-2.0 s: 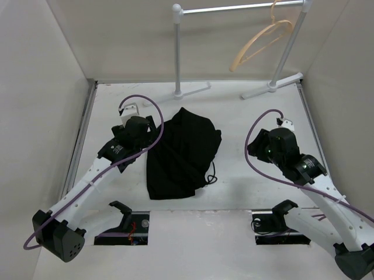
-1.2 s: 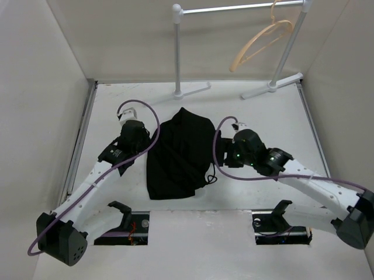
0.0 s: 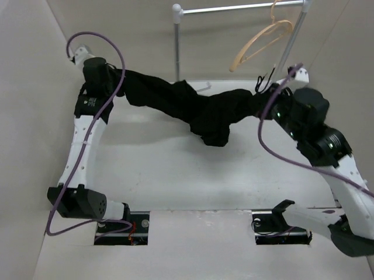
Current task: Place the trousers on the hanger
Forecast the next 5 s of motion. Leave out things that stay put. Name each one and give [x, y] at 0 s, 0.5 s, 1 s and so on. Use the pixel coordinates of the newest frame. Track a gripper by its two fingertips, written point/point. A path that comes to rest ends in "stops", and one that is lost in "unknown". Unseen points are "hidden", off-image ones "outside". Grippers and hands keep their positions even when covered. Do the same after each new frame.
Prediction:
black trousers: [195, 106] [186, 146] [189, 152] [189, 152] [188, 153] [191, 151] [203, 150] [212, 151] [207, 145] [205, 159] [198, 163]
robot's left gripper: [116, 74]/[118, 72] [101, 132]/[111, 120] [119, 142]/[131, 131] [107, 146]/[116, 134] [104, 148]/[111, 134] [107, 142]/[108, 140] [94, 133]/[98, 122] [114, 136]/[116, 133] [72, 72]/[73, 70] [84, 137]/[88, 124] [105, 139]/[112, 128]
robot's right gripper: [248, 97]/[248, 97] [255, 175]/[260, 176] [245, 156]/[260, 161] [251, 152]/[258, 158] [249, 161]/[253, 165] [260, 144]/[260, 144] [289, 128]/[289, 128] [282, 140]/[282, 140] [291, 123]/[291, 123] [290, 127]/[290, 127] [276, 145]/[276, 145]

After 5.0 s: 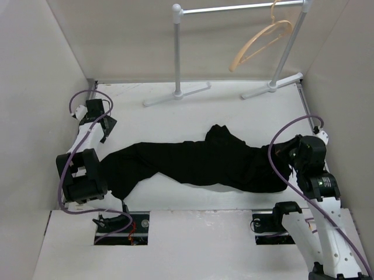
black trousers: [198, 163] [198, 163] [198, 151] [193, 134] [202, 141] [203, 142] [199, 139] [202, 125] [211, 146] [213, 150] [213, 150]
robot's left gripper: [105, 137]/[111, 126] [110, 156]/[113, 150] [104, 85]/[104, 83] [89, 130]/[89, 128] [109, 126]/[115, 116] [115, 125]/[117, 123] [79, 95]/[80, 93] [82, 96]/[82, 93] [98, 147]/[99, 134] [124, 148]/[133, 138] [128, 150]/[131, 148]
robot's right gripper: [277, 144]/[277, 144] [268, 148]/[268, 148] [271, 132]/[271, 132] [273, 132]/[273, 132] [273, 134]/[273, 134] [270, 139]/[270, 139] [280, 131]/[280, 131] [293, 107]/[293, 107] [280, 116]/[280, 116] [277, 116]/[277, 116] [275, 118]/[275, 118]

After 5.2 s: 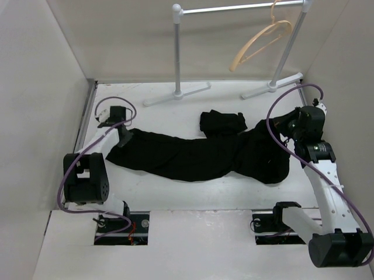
black trousers: [213, 150] [201, 136] [201, 130] [198, 130] [207, 139] [209, 135] [210, 136] [211, 133] [224, 104] [232, 139] [217, 130]
robot's left gripper: [124, 142]/[125, 140] [90, 94]/[100, 80] [127, 149]/[137, 138] [115, 139]/[120, 127] [121, 139]/[128, 127] [119, 132]/[128, 122] [103, 142]/[111, 129] [116, 141]/[117, 140] [17, 56]/[17, 52] [25, 70]/[25, 66] [86, 98]/[87, 96]
robot's right gripper: [274, 118]/[274, 118] [277, 106]/[277, 106] [257, 117]/[257, 117] [252, 86]/[252, 86] [265, 96]/[265, 96] [276, 90]/[276, 90] [278, 91]/[278, 91] [277, 94]/[277, 94] [366, 55]/[366, 55] [338, 22]/[338, 22] [282, 83]/[282, 83]

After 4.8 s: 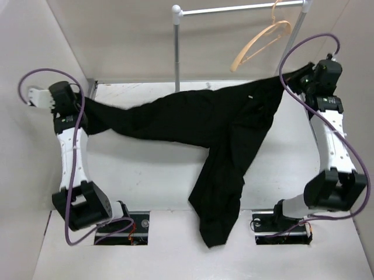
black trousers: [206, 136] [232, 123] [235, 123] [234, 123] [218, 125] [206, 148] [205, 151] [206, 150] [205, 149] [205, 141] [205, 138]
robot's left gripper: [73, 95]/[74, 93] [82, 89]/[83, 86] [128, 109]/[136, 99] [134, 93]/[139, 87] [118, 93]/[119, 91] [90, 124]/[91, 122] [89, 153]/[93, 140] [108, 131]/[117, 120] [114, 134]/[115, 132] [106, 100]/[108, 97] [145, 129]/[153, 123]
robot's right gripper: [283, 74]/[283, 74] [286, 80]/[286, 80] [283, 82]/[283, 82] [283, 87]/[283, 87] [289, 91]/[289, 91] [285, 103]/[285, 103] [283, 95]/[283, 95] [273, 99]/[277, 106] [261, 147]/[268, 156] [252, 169]/[255, 172] [224, 175]/[231, 180]

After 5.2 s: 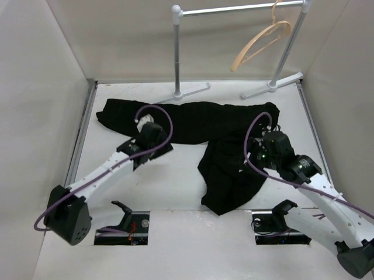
black trousers: [205, 139] [199, 137] [196, 136] [182, 130] [181, 132] [181, 133] [179, 132] [173, 130] [174, 133] stops
robot's left gripper: [161, 151]/[172, 146] [204, 176]/[221, 177] [206, 176]/[207, 176] [152, 129]/[156, 129] [155, 166]/[175, 168] [125, 169]/[135, 154] [133, 149]/[134, 148] [111, 166]/[119, 155] [106, 163]/[115, 149] [106, 157]/[116, 148] [112, 145]/[113, 144]
robot's right gripper: [229, 160]/[238, 167] [257, 135]/[266, 145] [265, 130]/[265, 130] [273, 120]/[273, 120] [278, 120]/[278, 120] [273, 121]/[273, 121] [270, 124]/[270, 124] [268, 127]/[268, 127] [269, 129]/[269, 129] [263, 135]/[263, 135] [252, 135]/[252, 135]

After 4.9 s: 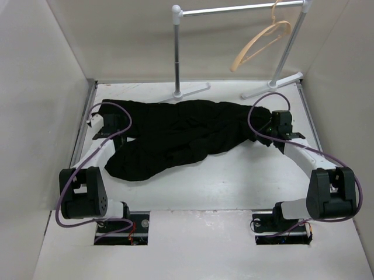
black trousers: [174, 134] [175, 133] [174, 136] [187, 145] [185, 147] [183, 150] [182, 152] [182, 153] [182, 153] [186, 151] [187, 150]
robot's left gripper: [113, 147]/[115, 145] [75, 165]/[76, 163] [69, 158]/[74, 149] [162, 141]/[171, 138] [179, 165]/[187, 164] [170, 169]/[180, 167] [143, 130]/[152, 123] [130, 126]/[137, 118] [116, 132]/[122, 123] [111, 118]/[118, 106] [112, 113]/[120, 105]
robot's right gripper: [254, 135]/[254, 135] [263, 137]/[263, 137] [273, 141]/[273, 141] [292, 154]/[296, 167] [251, 157]/[252, 158] [251, 163]/[257, 171] [278, 119]/[282, 126] [276, 126]/[281, 132] [282, 125]/[282, 126] [284, 111]/[292, 121] [249, 129]/[252, 131]

